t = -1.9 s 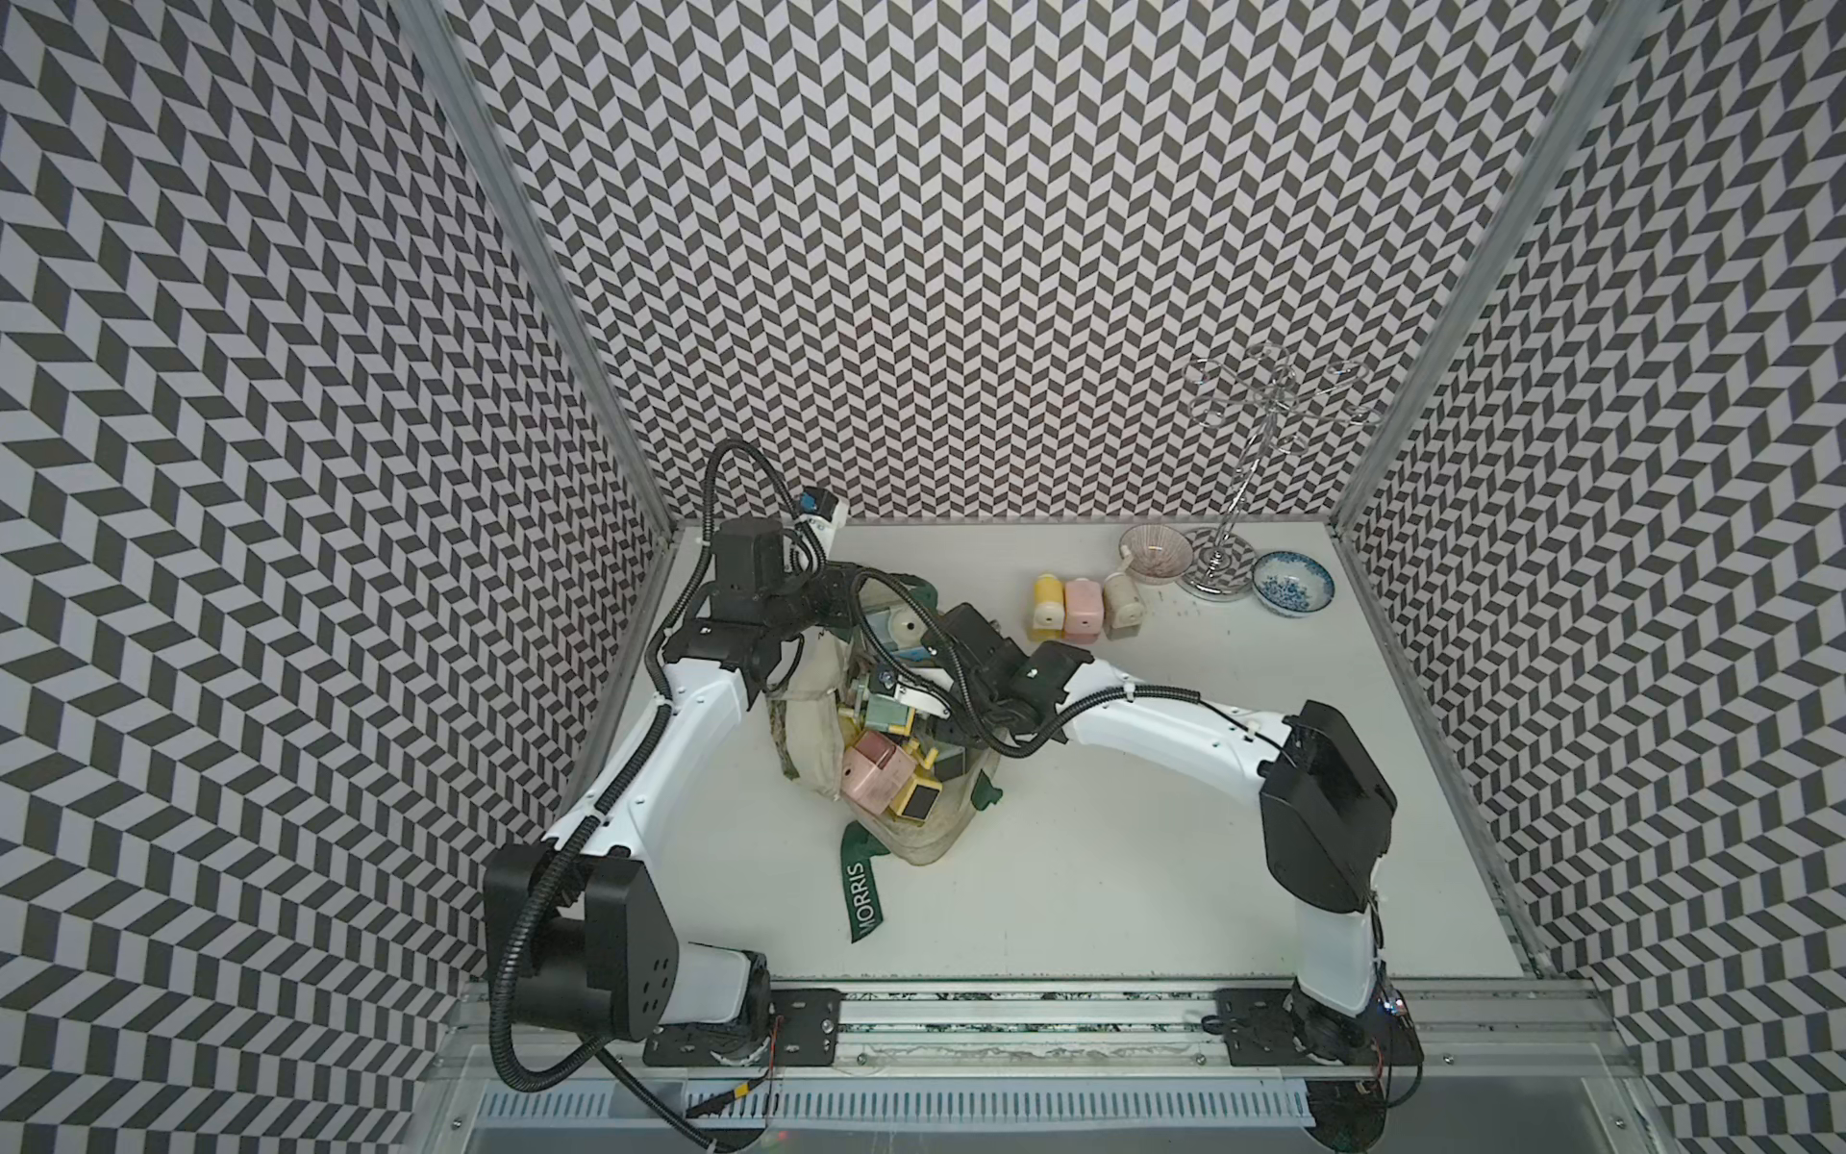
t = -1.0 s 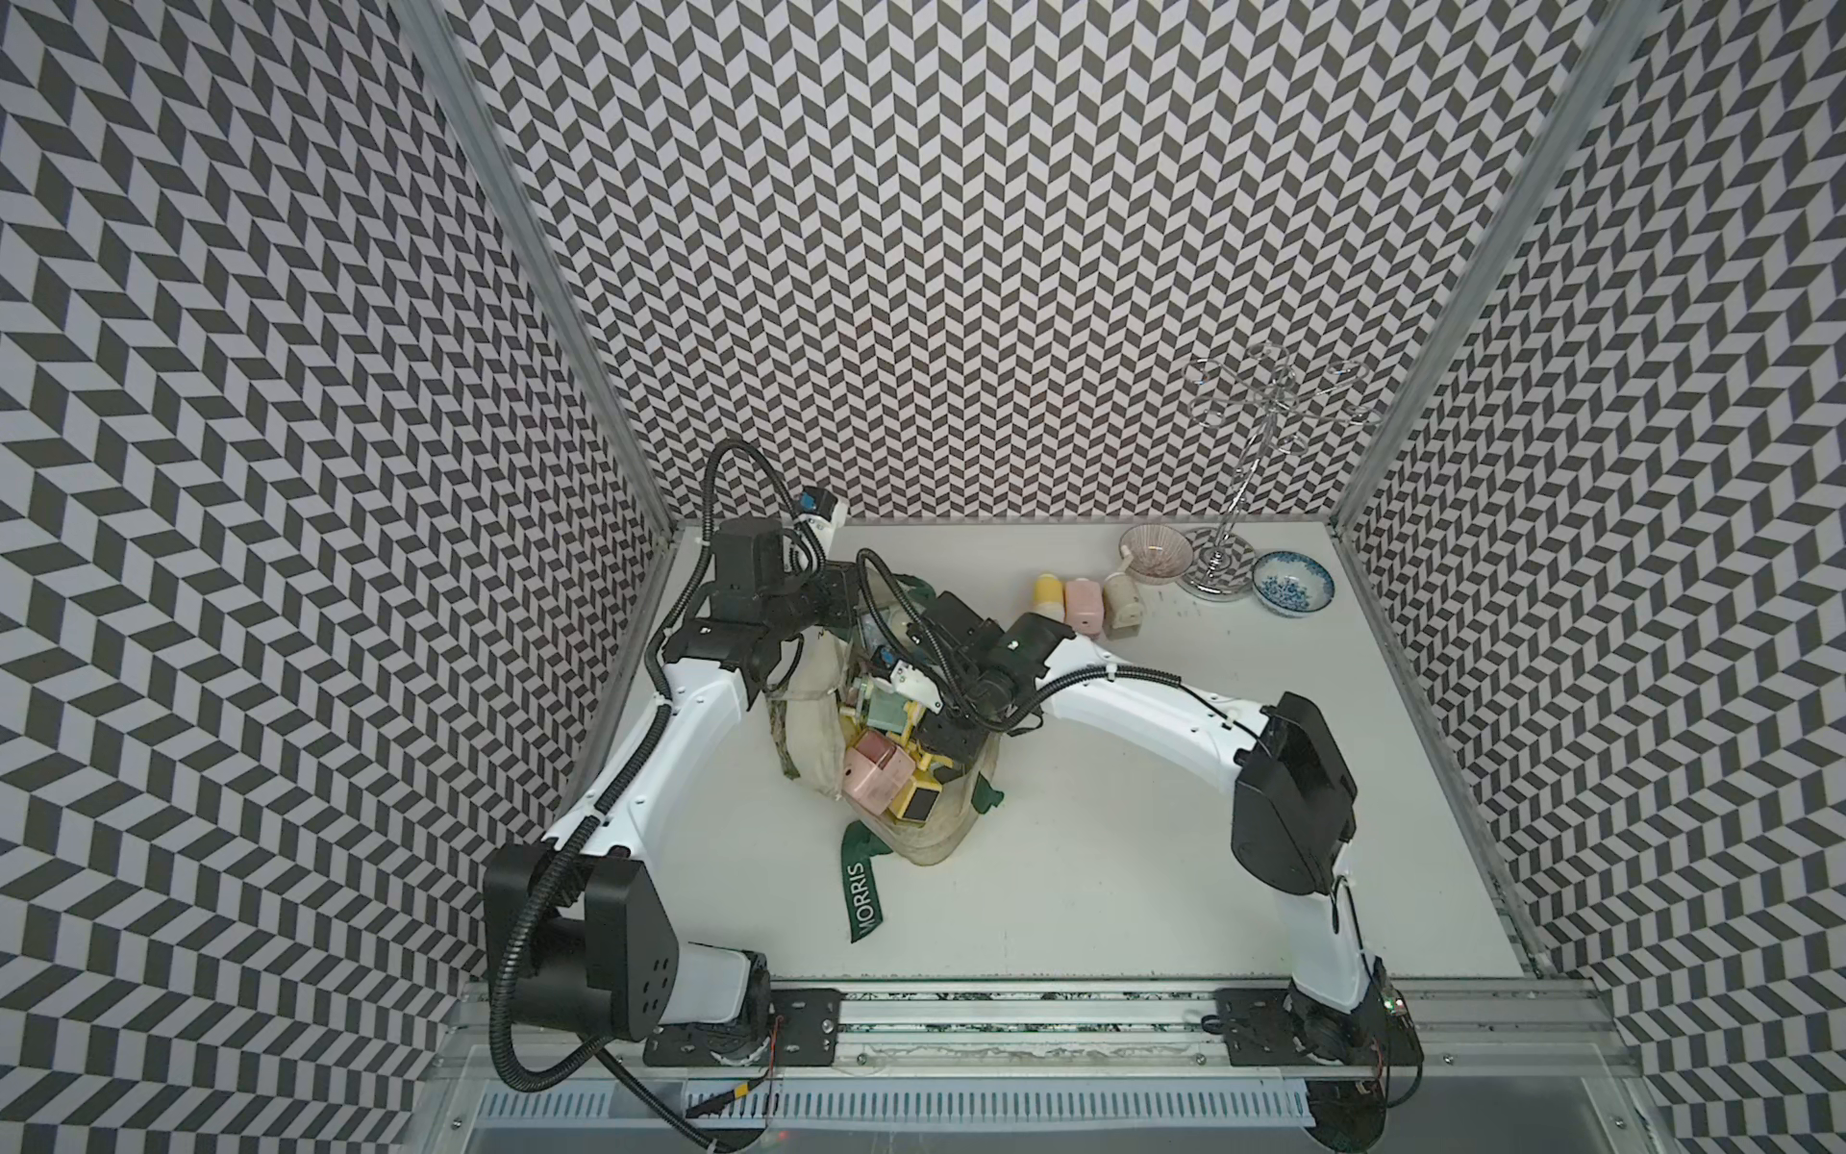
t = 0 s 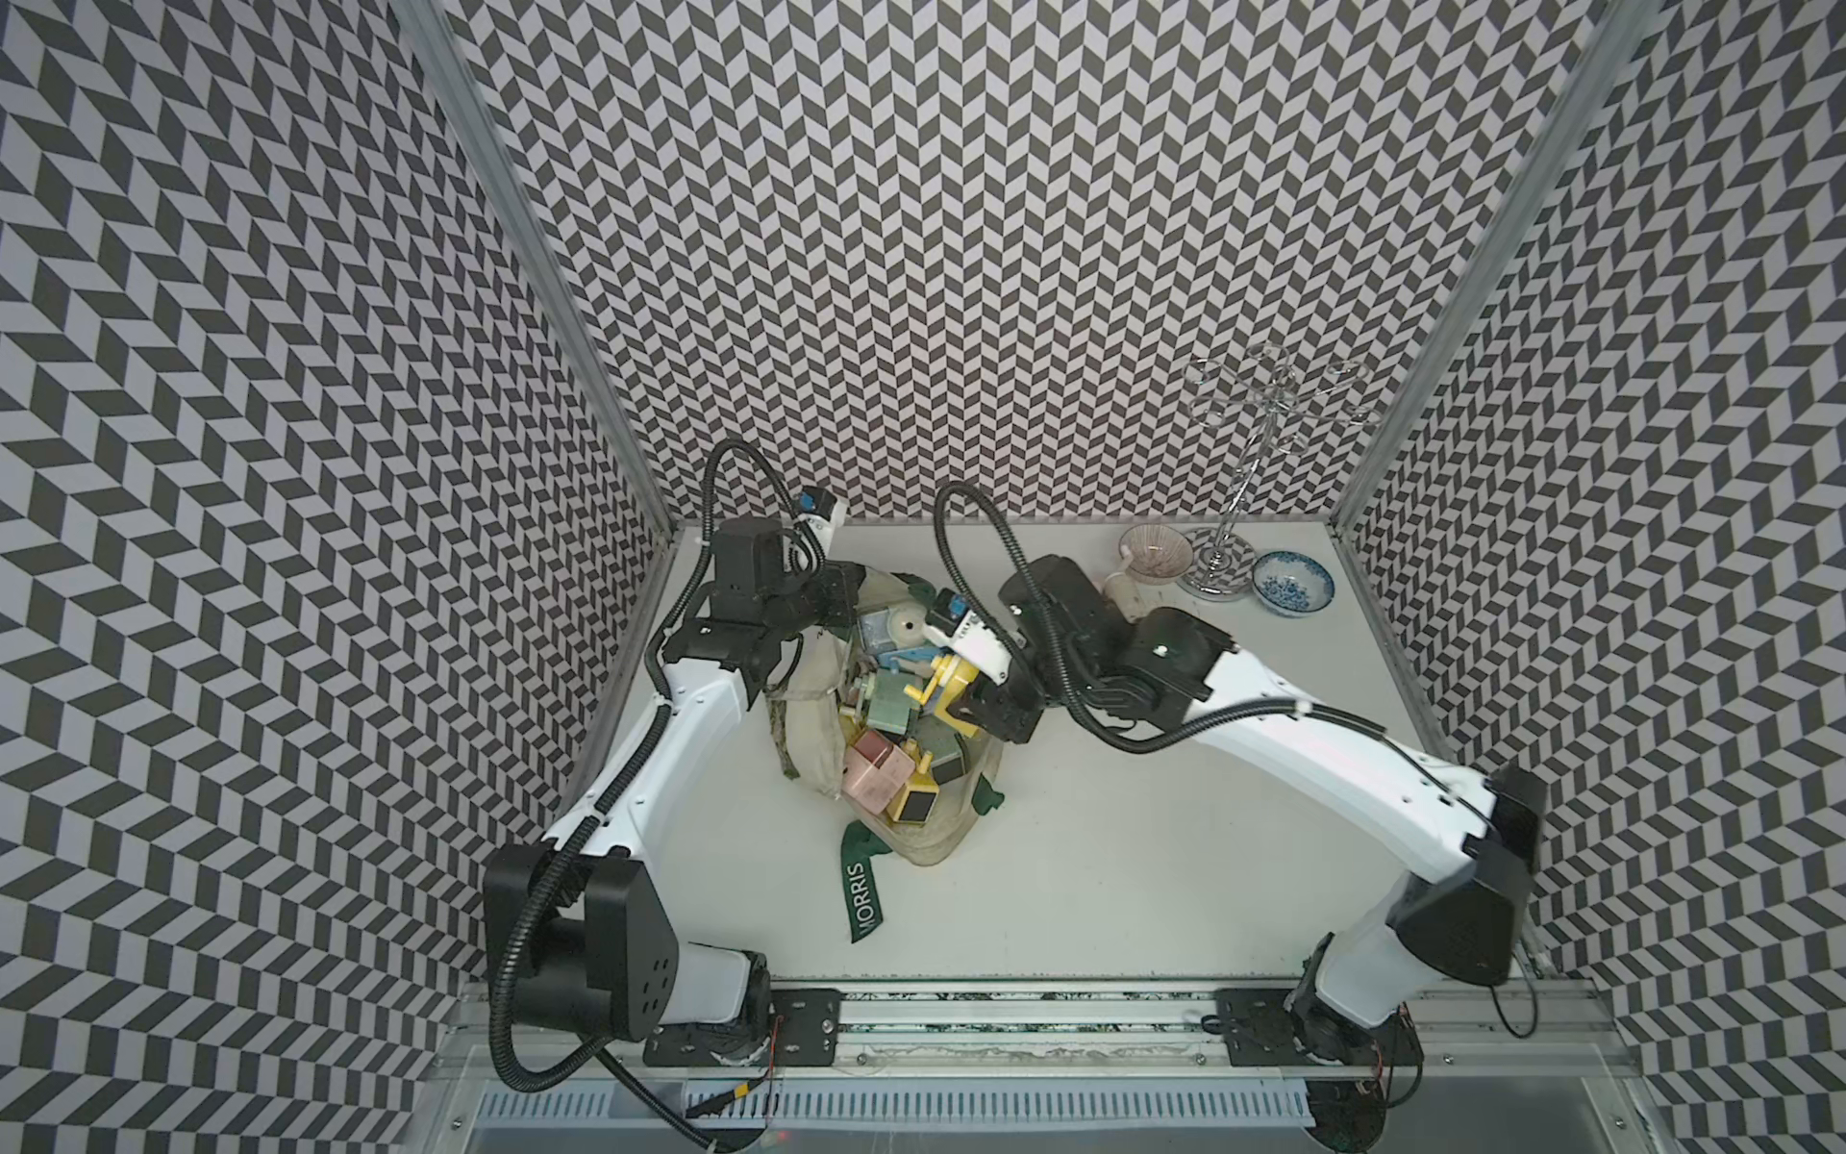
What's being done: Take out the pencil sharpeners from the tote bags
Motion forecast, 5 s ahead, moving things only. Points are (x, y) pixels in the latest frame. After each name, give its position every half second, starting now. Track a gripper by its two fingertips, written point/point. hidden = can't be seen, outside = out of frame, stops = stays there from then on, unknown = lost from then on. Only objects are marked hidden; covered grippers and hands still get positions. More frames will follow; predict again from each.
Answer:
yellow pencil sharpener: (949, 687) (1091, 642) (1173, 613) (1169, 619) (1164, 611) (1160, 609) (1156, 609) (1155, 609) hidden (1157, 609) (1157, 609)
right gripper: (949, 710)/(955, 672) (1084, 656)/(1086, 622) (1161, 621)/(1161, 589) (1157, 627)/(1157, 595) (1150, 615)/(1152, 588) (1146, 611)/(1149, 585) (1144, 610)/(1147, 584) (1148, 604)/(1149, 576) (1071, 605)/(1101, 578) (983, 721)/(1009, 693) (909, 800)/(935, 769)

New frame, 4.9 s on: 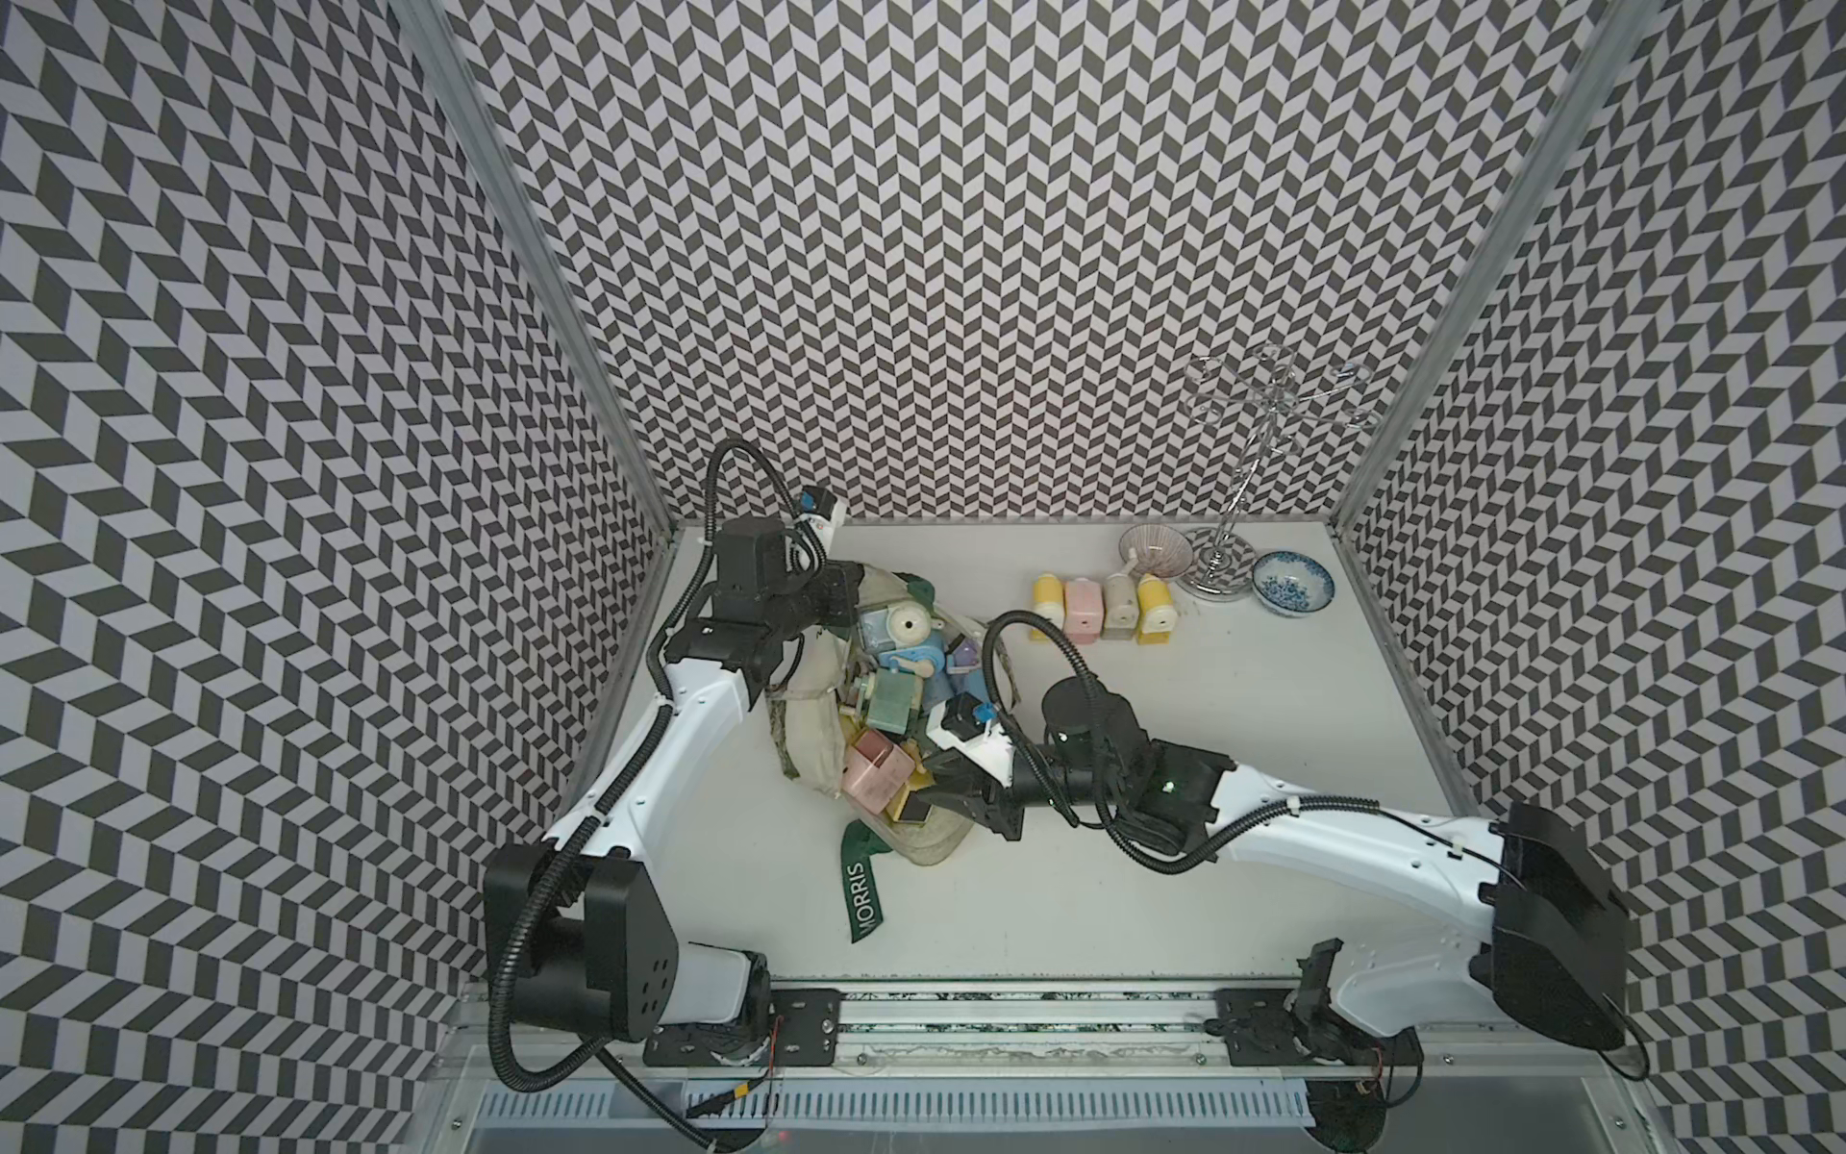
green pencil sharpener: (891, 704) (891, 704) (891, 701) (890, 695) (888, 690) (886, 669) stops
pink pencil sharpener: (877, 770) (877, 770) (871, 770) (861, 762) (851, 753) (876, 729) (887, 727) (886, 744) stops
beige tote bag: (891, 721) (891, 721) (891, 721) (888, 718) (886, 715) (883, 696) stops
right gripper: (912, 799)/(937, 767) (900, 805)/(923, 773) (871, 819)/(897, 782) (861, 811)/(887, 772) (851, 802)/(877, 762) (895, 771)/(909, 733) (924, 746)/(926, 711) (923, 747)/(912, 707) (915, 707)/(903, 665) (906, 668)/(890, 626) (901, 649)/(886, 610)

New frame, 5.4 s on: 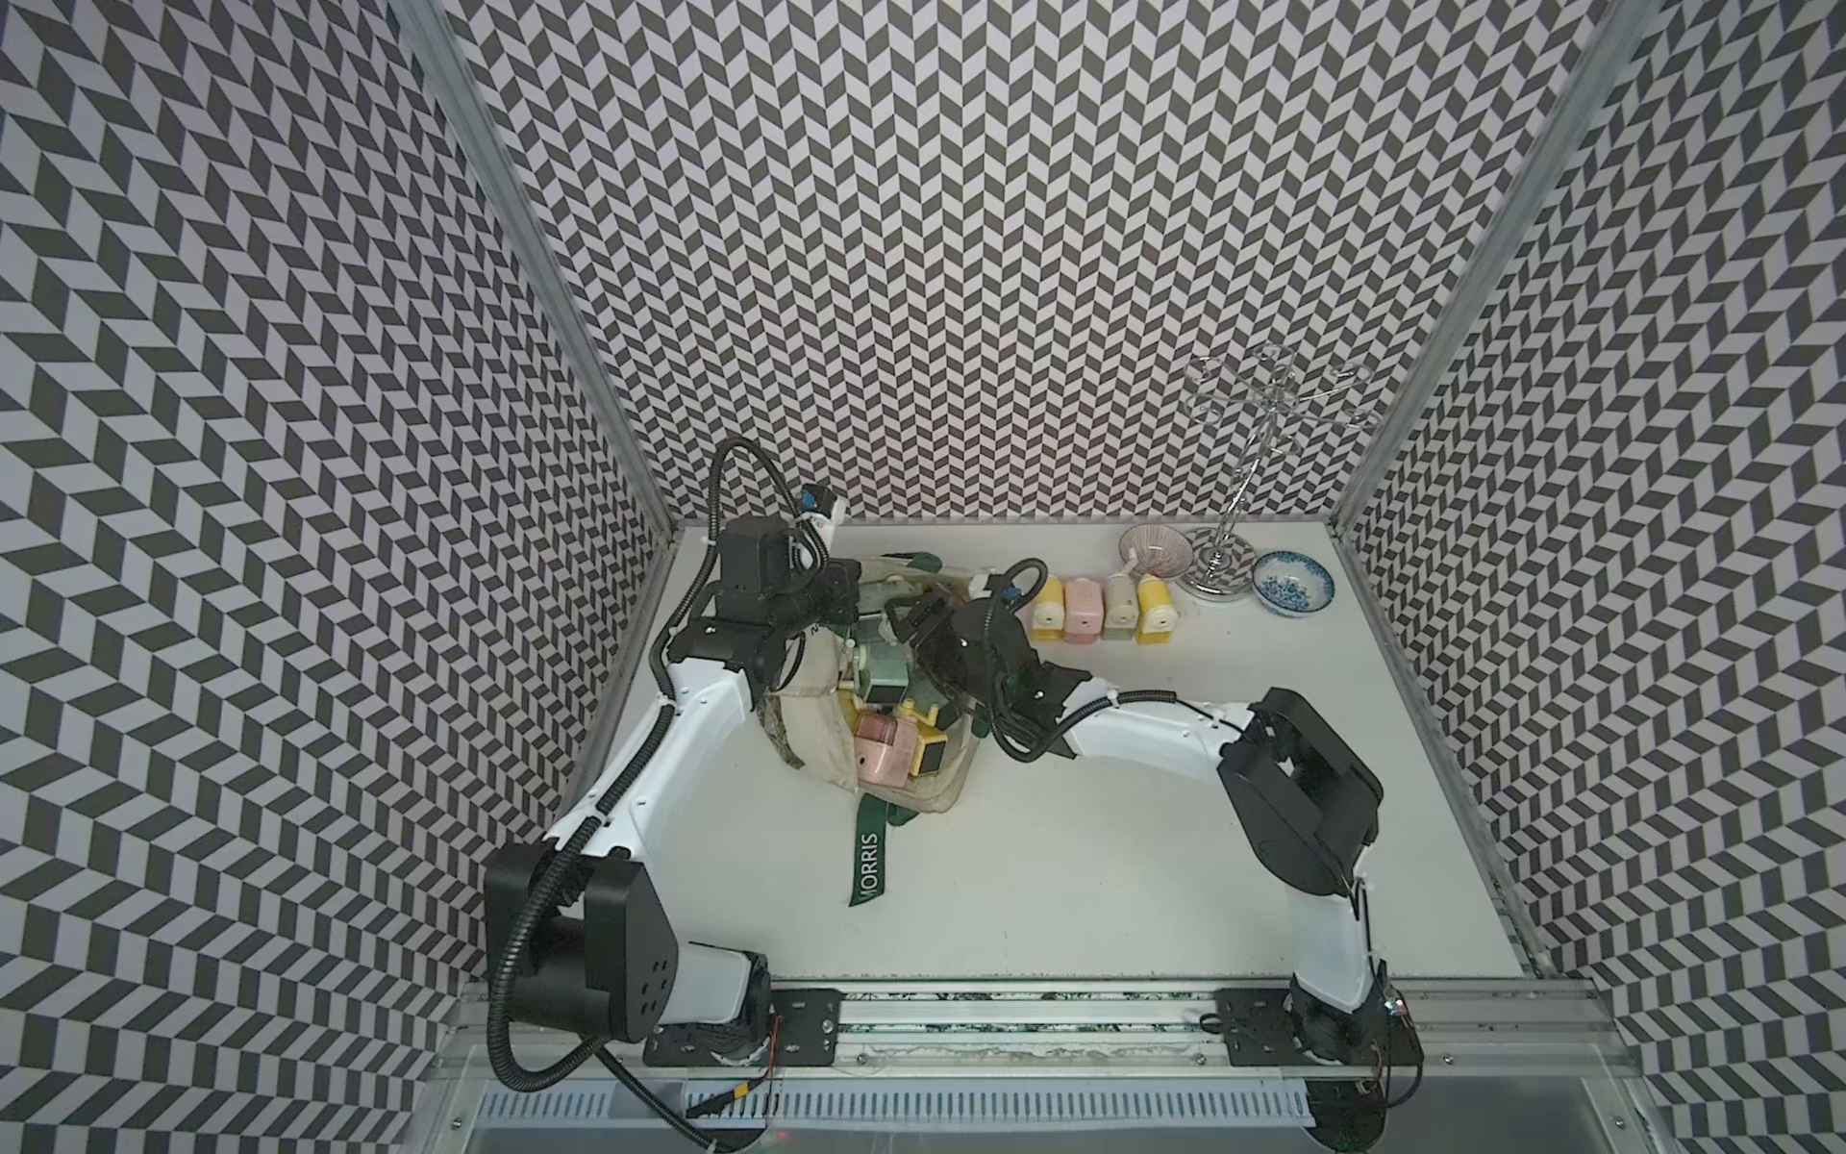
green pencil sharpener: (888, 669) (890, 667) (891, 665) (887, 659) (879, 665) (876, 682) (875, 678) (876, 678) (896, 666) (1006, 604) (1116, 542)
right gripper: (900, 638)/(888, 600) (905, 651)/(896, 612) (911, 664)/(904, 624) (907, 665)/(899, 626) (889, 657)/(879, 623) (872, 665)/(876, 636) (860, 675)/(888, 644) (849, 678)/(876, 648) (868, 673)/(897, 643) (982, 618)/(1011, 597) (1096, 563)/(1125, 551)

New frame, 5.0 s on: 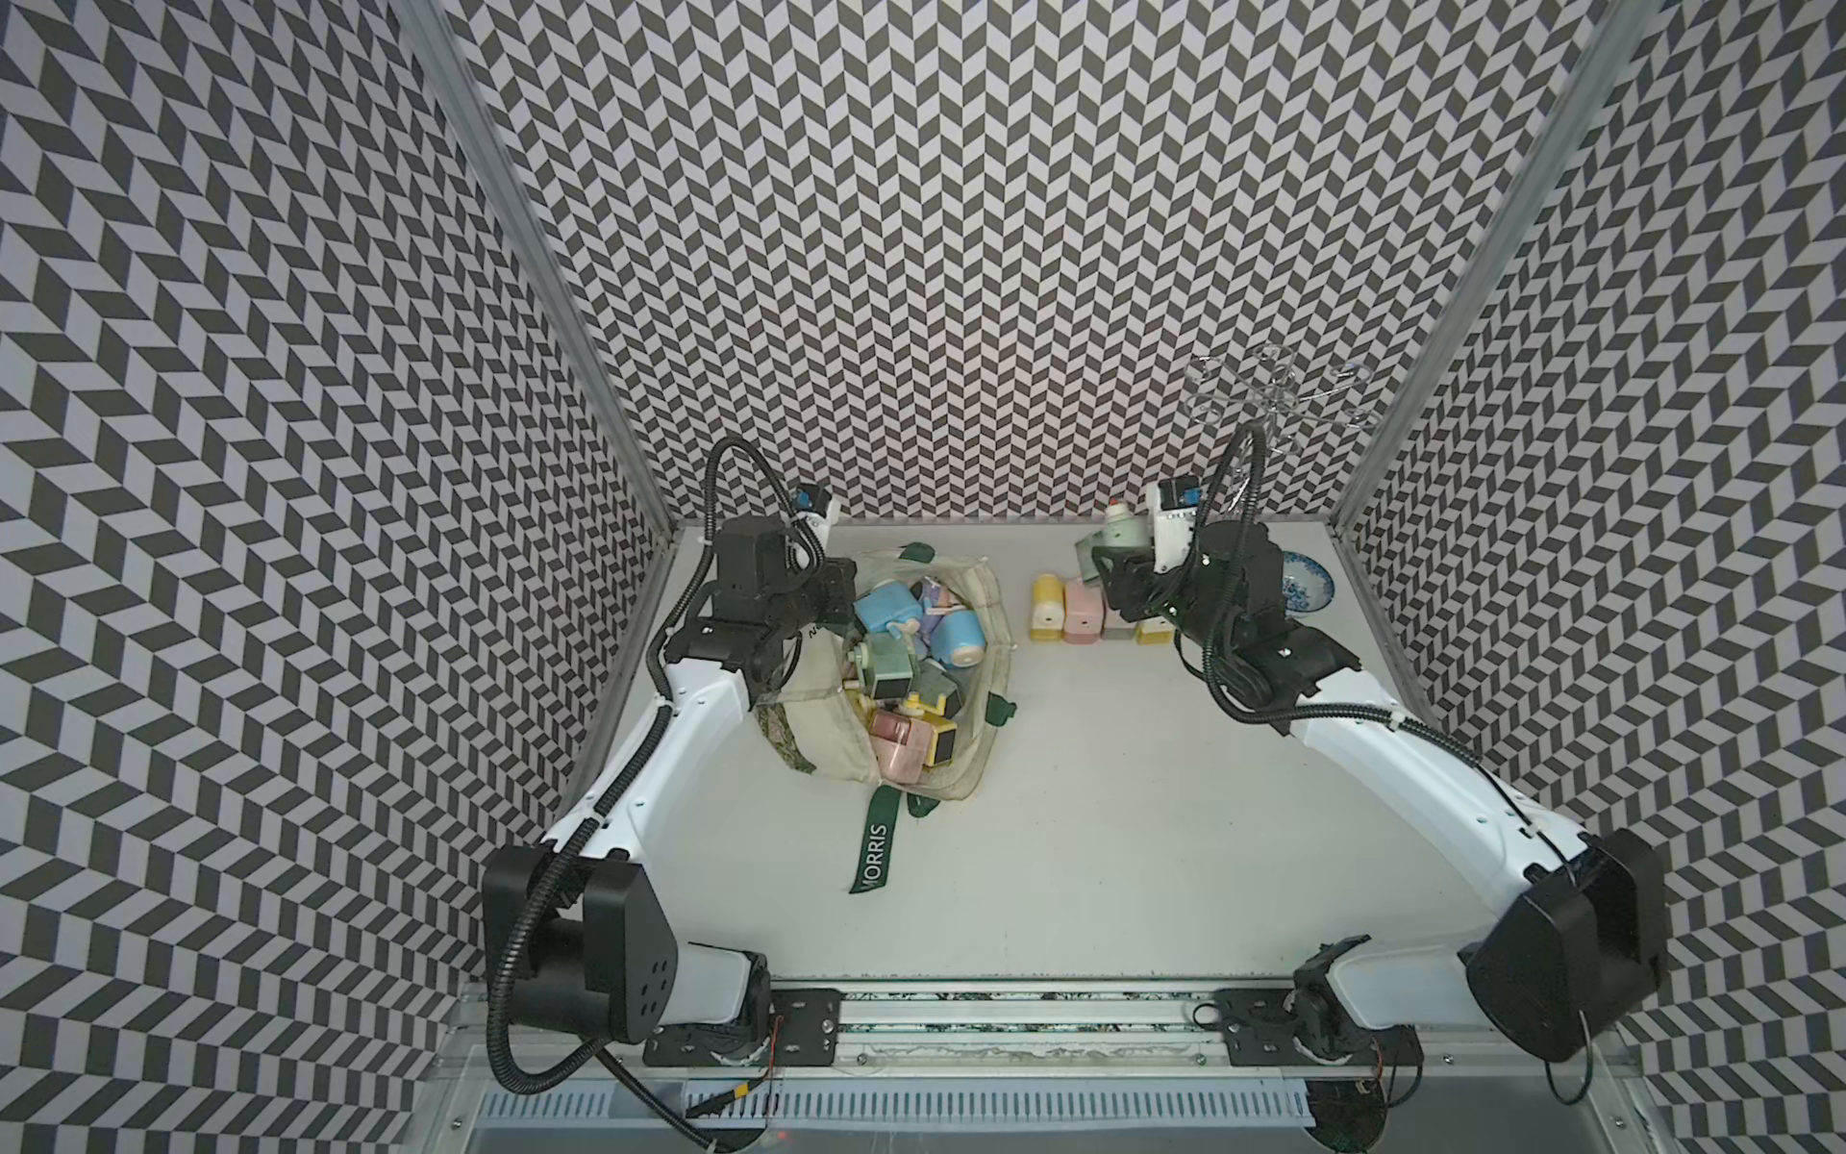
green pencil sharpener: (1116, 542) (1176, 584) (1208, 608) stops
right gripper: (1096, 563)/(1125, 551) (1159, 604)/(1172, 580) (1193, 628)/(1196, 596) (1184, 624)/(1186, 593) (1184, 618)/(1188, 586) (1190, 611)/(1197, 577) (1197, 603)/(1206, 568) (1107, 654)/(1118, 622) (1018, 706)/(1031, 676) (939, 748)/(955, 720) (908, 760)/(932, 728)

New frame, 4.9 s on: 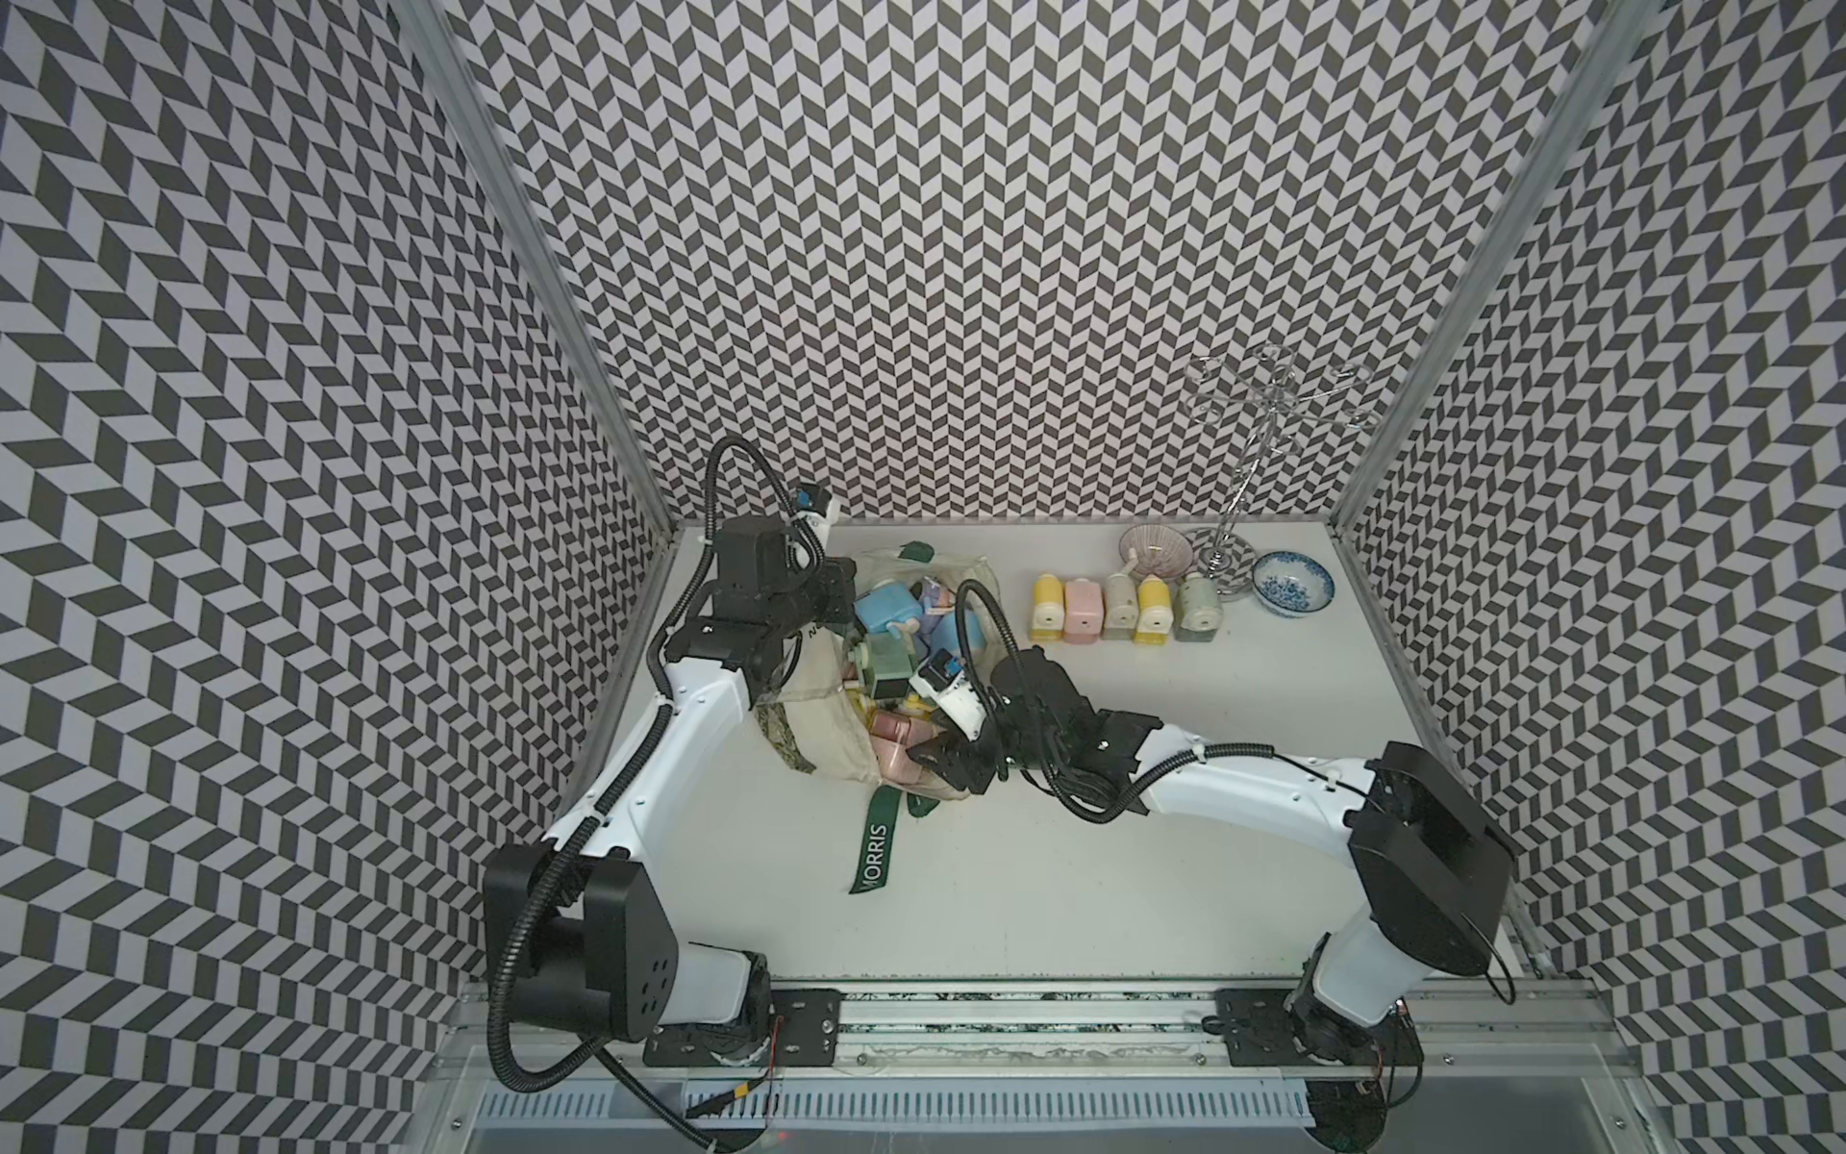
pink pencil sharpener: (900, 744) (900, 747) (894, 750) (883, 710) (934, 692) (956, 694) stops
right gripper: (909, 753)/(934, 724) (906, 790)/(920, 744) (886, 796)/(906, 750) (874, 753)/(900, 713) (928, 702)/(915, 668) (964, 694)/(943, 661) (977, 689)/(955, 665) (970, 699)/(955, 671) (964, 709)/(955, 677) stops

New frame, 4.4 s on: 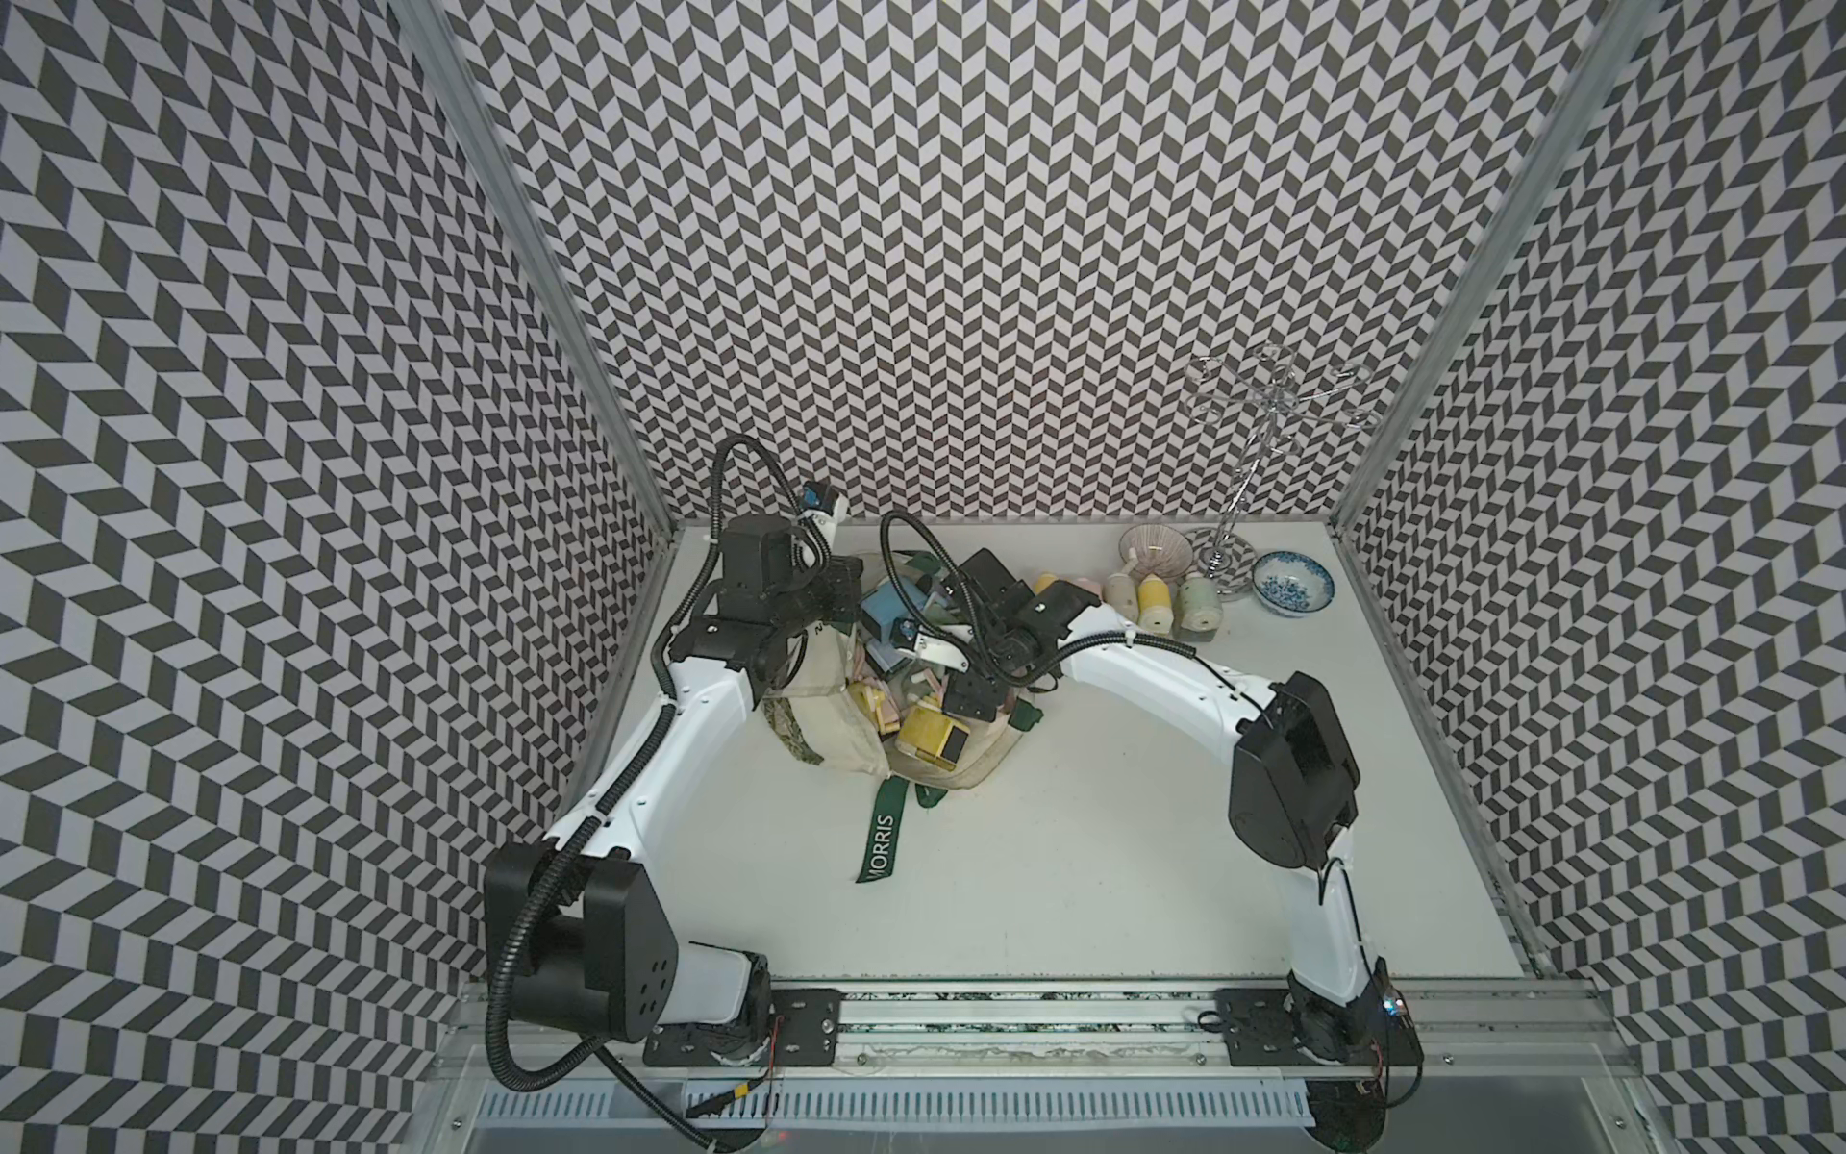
pink pencil sharpener: (960, 695) (958, 694) (955, 693) (952, 701) (949, 698) (943, 690) (1040, 662) (1137, 634) (1226, 609) (1255, 604) (1244, 602)
right gripper: (960, 715)/(955, 681) (962, 715)/(955, 680) (963, 715)/(955, 678) (960, 727)/(952, 687) (955, 721)/(949, 684) (949, 715)/(949, 675) (1038, 686)/(1050, 656) (1126, 656)/(1151, 636) (1208, 630)/(1242, 617) (1239, 621)/(1266, 606) (1228, 614)/(1254, 598)

